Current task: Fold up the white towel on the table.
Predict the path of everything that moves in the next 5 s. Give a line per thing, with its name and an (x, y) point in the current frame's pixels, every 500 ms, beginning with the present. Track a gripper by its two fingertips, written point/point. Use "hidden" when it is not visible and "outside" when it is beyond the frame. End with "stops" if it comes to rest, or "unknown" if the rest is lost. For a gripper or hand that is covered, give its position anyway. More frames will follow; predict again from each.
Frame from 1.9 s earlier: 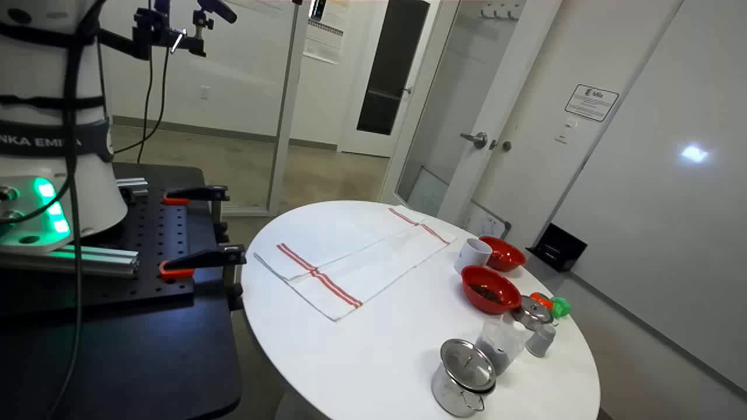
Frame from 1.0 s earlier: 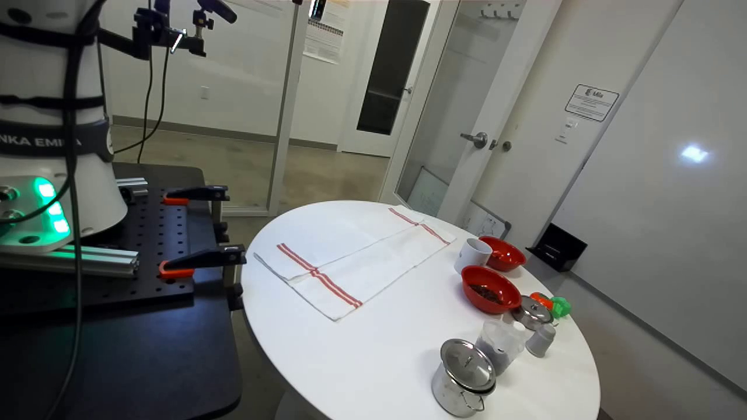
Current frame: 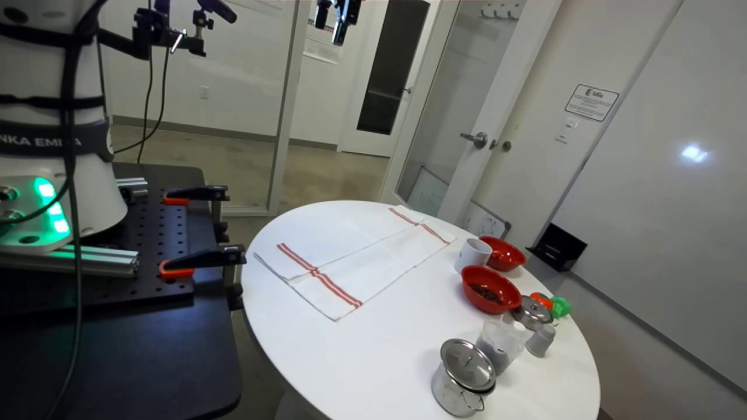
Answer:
gripper: (339, 46)/(322, 31) (370, 76)/(355, 60) (376, 83)/(361, 66) (395, 90)/(375, 77) (411, 127)/(389, 115) (421, 169)/(401, 155) (430, 188)/(408, 174) (431, 189)/(410, 175) (435, 201)/(412, 186) (451, 216)/(425, 203) (443, 235)/(419, 221)

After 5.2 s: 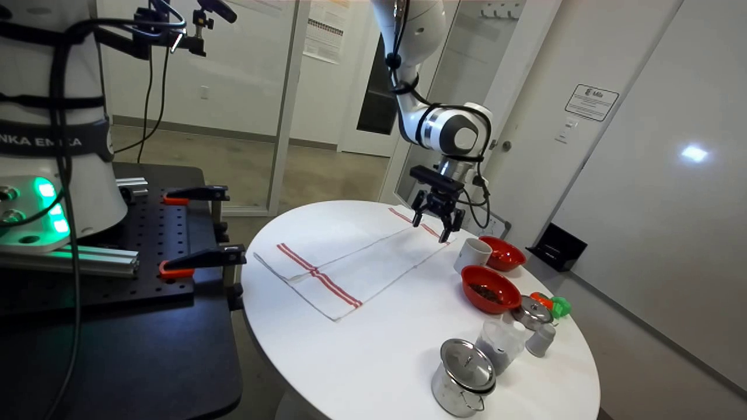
white towel with red stripes: (360, 257) (360, 257) (360, 257) (360, 257) (360, 257) (360, 257) (360, 257) (360, 257) (366, 260) (384, 266) (385, 265)
gripper: (441, 242)/(417, 228) (429, 255)/(407, 239) (424, 263)/(402, 247) (419, 267)/(398, 251) (419, 265)/(405, 254) (416, 266)/(406, 258) (417, 270)/(403, 259) (413, 264)/(412, 263) (423, 258)/(422, 258) (447, 241)/(447, 241) (433, 224)/(433, 224)

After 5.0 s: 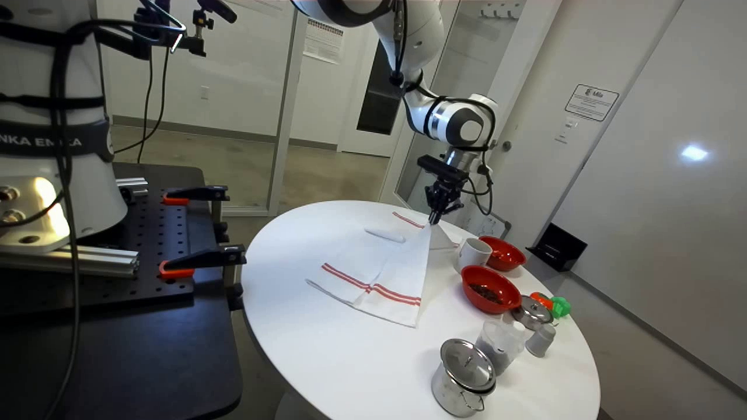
white towel with red stripes: (385, 265) (381, 263) (376, 261) (369, 260) (366, 260) stops
gripper: (433, 224)/(433, 224) (413, 215)/(412, 215) (391, 213)/(391, 212) (372, 221)/(372, 220) (366, 216)/(365, 216) (356, 223)/(356, 223) (351, 226)/(350, 226) (347, 225)/(346, 224) (362, 224)/(350, 215) (402, 217)/(385, 200) (425, 220)/(406, 202)

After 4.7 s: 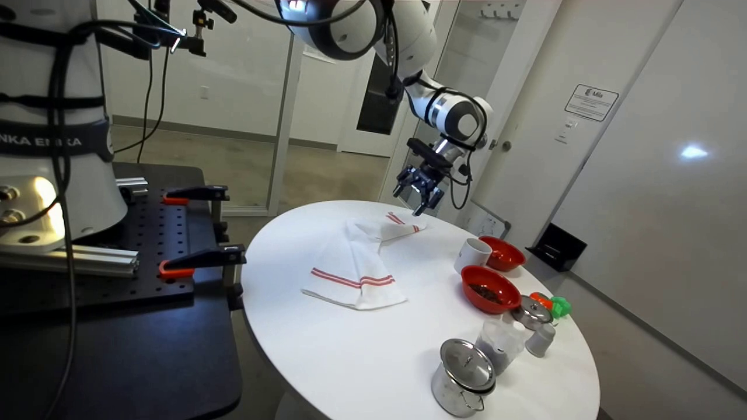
gripper: (413, 216)/(395, 199) (427, 224)/(408, 206) (436, 249)/(423, 231) (423, 253)/(415, 236) (390, 266)/(388, 249) (396, 275)/(393, 259) (404, 270)/(399, 253) (405, 273)/(400, 256) (411, 286)/(405, 269) (416, 300)/(411, 282) (414, 303)/(410, 284)

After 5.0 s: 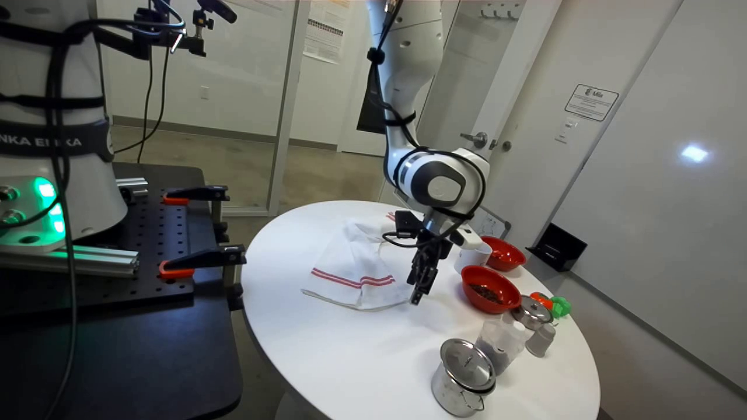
white towel with red stripes: (361, 260) (361, 260) (361, 260) (361, 260) (361, 260) (363, 260) (362, 257) (358, 254) (353, 252) (349, 250) (346, 251)
gripper: (414, 303)/(410, 284) (412, 304)/(410, 285) (409, 308)/(408, 291) (409, 303)/(408, 297) (409, 301)/(409, 300) (414, 291)/(414, 290) (410, 276)/(410, 275) (384, 252)/(384, 252) (354, 238)/(354, 238) (336, 237)/(335, 236) (326, 231)/(325, 230)

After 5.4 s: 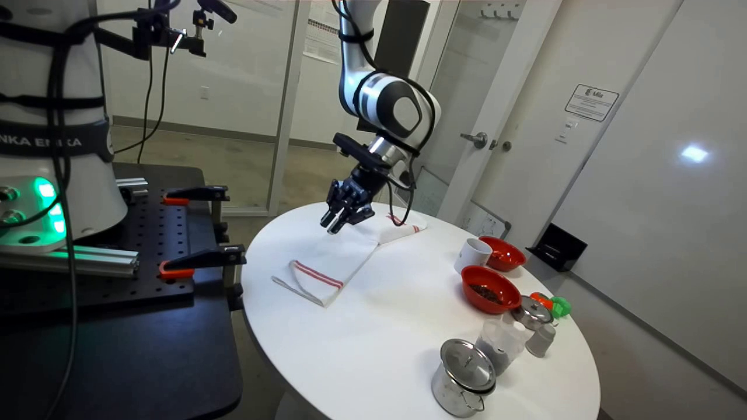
gripper: (331, 233)/(325, 227) (373, 241)/(359, 225) (381, 238)/(376, 223) (349, 252)/(359, 242) (334, 253)/(353, 247) (321, 262)/(336, 256) (312, 281)/(332, 273) (309, 294)/(328, 279) (319, 292)/(335, 276) (326, 297)/(337, 276) (311, 300)/(326, 278)

